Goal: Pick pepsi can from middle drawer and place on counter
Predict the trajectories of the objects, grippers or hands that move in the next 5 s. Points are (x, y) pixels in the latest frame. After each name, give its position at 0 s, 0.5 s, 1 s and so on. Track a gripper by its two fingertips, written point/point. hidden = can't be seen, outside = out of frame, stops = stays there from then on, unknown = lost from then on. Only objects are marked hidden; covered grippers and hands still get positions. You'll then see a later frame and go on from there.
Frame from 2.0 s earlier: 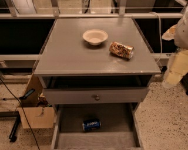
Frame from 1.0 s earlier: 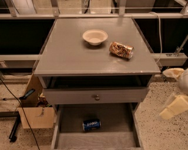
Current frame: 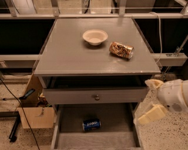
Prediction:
robot gripper: (135, 122)/(146, 82) (124, 130)/(137, 94) (119, 135)/(133, 100) (115, 137)/(129, 105) (114, 138)/(127, 108) (109, 140)/(121, 113) (102, 142)/(113, 118) (97, 142)/(107, 119) (92, 141)/(102, 118) (90, 139)/(100, 117) (88, 139)/(100, 117)

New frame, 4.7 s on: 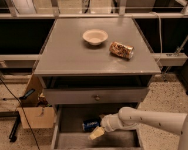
blue pepsi can: (91, 125) (91, 125) (89, 127) (86, 129) (85, 128) (87, 127) (90, 123) (98, 122) (103, 125) (106, 125) (105, 118)
robot gripper: (89, 138)/(100, 116) (88, 140)/(99, 117) (87, 137)/(96, 120) (88, 133)/(93, 123) (88, 133)/(93, 124) (89, 132)/(94, 123) (93, 127)/(98, 118) (101, 128)/(106, 118) (107, 131)/(112, 119) (111, 130)/(115, 117) (111, 124)/(115, 109)

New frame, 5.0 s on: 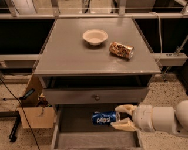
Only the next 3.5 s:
blue pepsi can: (105, 118) (105, 101) (106, 76) (99, 58) (89, 48) (78, 53) (72, 45) (67, 40)
robot gripper: (111, 124)/(115, 109) (110, 106)/(115, 91) (111, 78)/(116, 65) (101, 57)/(106, 46) (90, 45)/(95, 35) (86, 58)/(90, 50) (90, 65)/(91, 63) (90, 65)/(91, 62)

